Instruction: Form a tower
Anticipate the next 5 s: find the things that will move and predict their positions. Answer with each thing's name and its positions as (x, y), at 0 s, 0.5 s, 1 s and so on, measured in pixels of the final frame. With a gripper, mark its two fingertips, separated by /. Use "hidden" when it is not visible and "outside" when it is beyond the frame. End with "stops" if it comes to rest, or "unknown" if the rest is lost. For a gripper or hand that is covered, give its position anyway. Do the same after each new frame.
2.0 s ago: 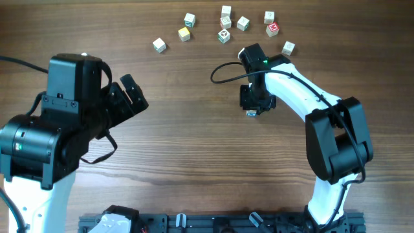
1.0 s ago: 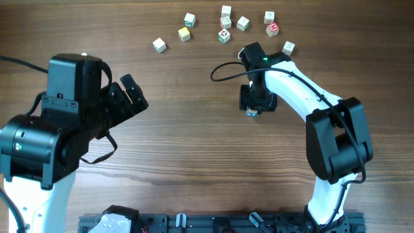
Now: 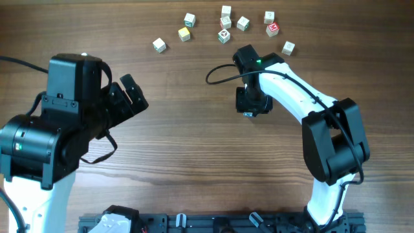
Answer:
blue-faced letter block: (248, 112) (248, 112) (249, 112) (249, 112) (248, 112) (247, 111) (251, 100) (255, 102) (254, 106) stops
robot's right gripper: (243, 111)/(256, 112) (242, 107)/(255, 110) (238, 103)/(257, 107) (241, 106)/(255, 109) (244, 108)/(253, 109) (245, 108)/(253, 109) (250, 95)/(259, 95) (252, 99)/(260, 99) (251, 102)/(260, 103) (250, 102)/(261, 103) (247, 102)/(262, 103)

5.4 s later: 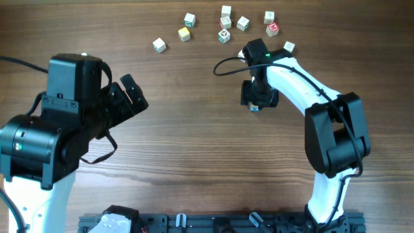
robot's right gripper: (247, 103)/(264, 105) (246, 98)/(266, 99) (251, 98)/(263, 99) (249, 98)/(264, 99) (251, 101)/(265, 102) (252, 101)/(264, 102) (251, 100)/(264, 101) (238, 84)/(269, 85) (235, 82)/(264, 85) (292, 68)/(292, 68) (287, 85)/(287, 85)

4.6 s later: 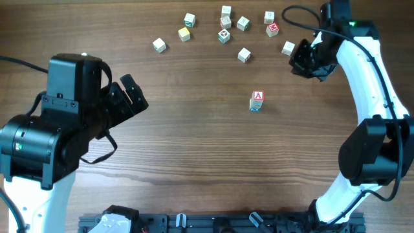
robot's right gripper: (292, 71)/(293, 71) (283, 89)/(283, 89) (276, 96)/(276, 96) (271, 101)/(271, 101) (267, 100)/(267, 100) (265, 98)/(265, 98) (264, 98)/(264, 98) (263, 98)/(264, 98) (263, 98)/(263, 98) (270, 98)/(270, 98) (297, 77)/(298, 78)

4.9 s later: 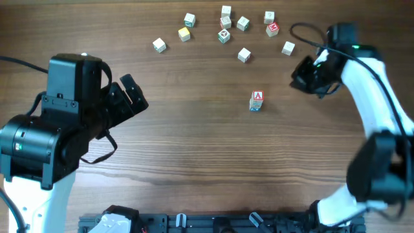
robot's right gripper: (292, 83)/(293, 83) (299, 88)/(299, 88) (278, 80)/(279, 81) (279, 91)/(279, 91) (275, 96)/(275, 96) (270, 95)/(270, 95) (268, 95)/(268, 95) stops

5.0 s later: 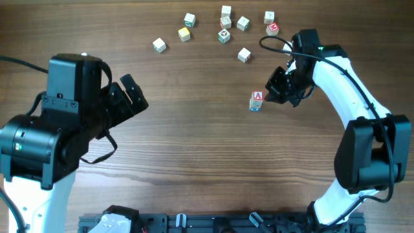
robot's left gripper: (102, 110)/(140, 90) (102, 110)/(140, 90) (102, 110)/(140, 90) (102, 110)/(140, 90) (102, 110)/(140, 90) (102, 110)/(140, 90) (102, 110)/(140, 90) (102, 110)/(140, 90) (89, 115)/(128, 93) (72, 152)/(105, 128) (111, 133)/(134, 122)
robot's right gripper: (267, 98)/(267, 99) (305, 69)/(310, 72) (325, 97)/(361, 118) (355, 89)/(394, 110) (369, 112)/outside (312, 112)/(351, 111) (301, 118)/(335, 118) stops

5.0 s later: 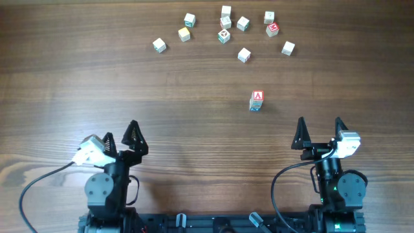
robot's left gripper: (111, 133)/(134, 122) (99, 132)/(121, 118) (102, 128)/(131, 119) (108, 125)/(141, 122) stops

